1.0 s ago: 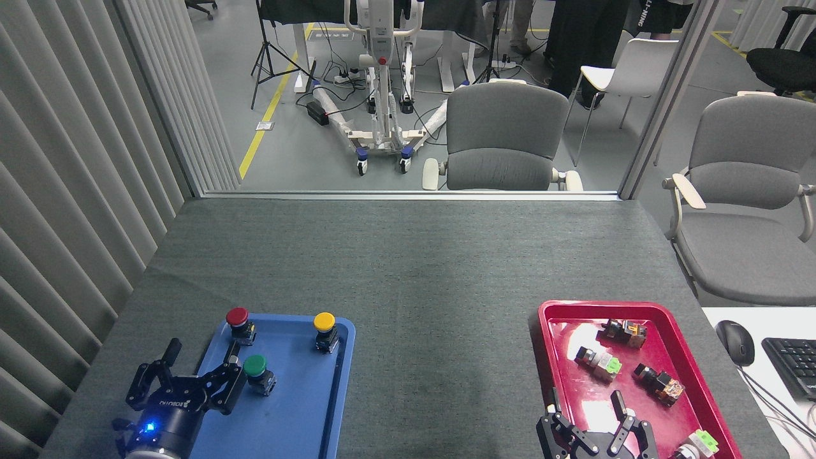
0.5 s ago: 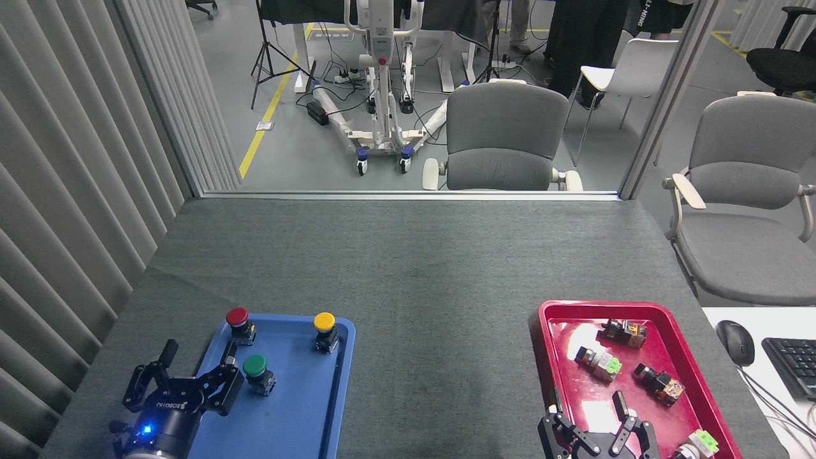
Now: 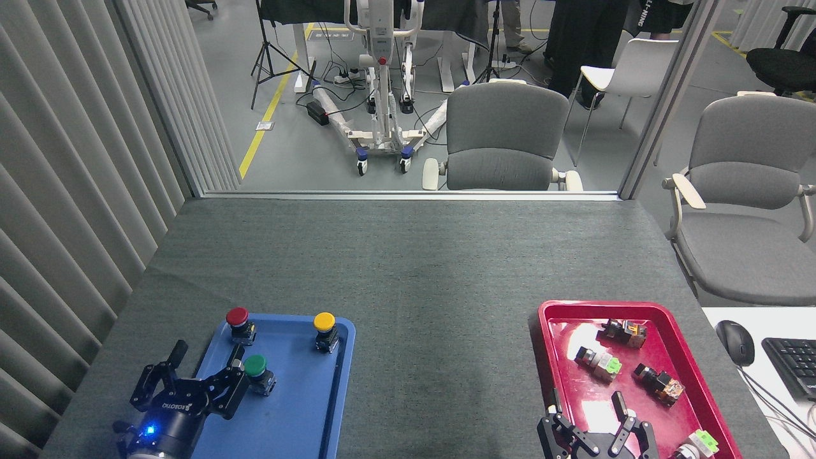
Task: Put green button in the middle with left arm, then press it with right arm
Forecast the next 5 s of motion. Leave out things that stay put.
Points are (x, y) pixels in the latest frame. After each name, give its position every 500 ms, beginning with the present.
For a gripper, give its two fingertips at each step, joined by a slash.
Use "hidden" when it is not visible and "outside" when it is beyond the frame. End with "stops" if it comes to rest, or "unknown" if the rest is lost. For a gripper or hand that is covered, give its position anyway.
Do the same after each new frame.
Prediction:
green push button: (259, 375) (259, 375) (259, 375) (259, 375) (259, 375) (259, 375) (258, 374) (258, 372) (297, 364) (388, 355) (441, 373)
robot's left gripper: (185, 337)/(237, 340) (190, 336)/(241, 340) (190, 337)/(241, 341) (195, 344)/(246, 349) (224, 371)/(271, 375) (225, 374)/(270, 377) (236, 363)/(265, 365) (251, 360)/(264, 361) (289, 346)/(290, 346) (405, 338)/(406, 338) (447, 363)/(449, 364)

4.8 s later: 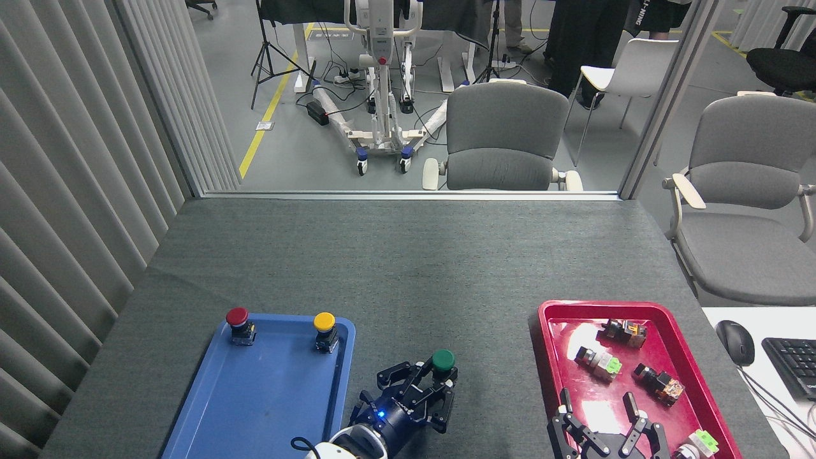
robot's left gripper: (447, 357)/(449, 358) (420, 358)/(458, 380) (423, 348)/(465, 373) (297, 337)/(344, 348) (196, 347)/(249, 348) (188, 335)/(243, 337) (187, 337)/(241, 338) (186, 336)/(241, 337) (186, 334)/(241, 336) (186, 330)/(241, 332) (185, 317)/(241, 319)
robot's right gripper: (624, 392)/(566, 390) (628, 395)/(569, 392) (616, 390)/(562, 388) (537, 348)/(514, 350) (468, 346)/(467, 346) (453, 361)/(452, 361) (452, 368)/(450, 369) (500, 332)/(445, 339) (594, 374)/(536, 371) (602, 383)/(543, 379) (597, 381)/(539, 378)

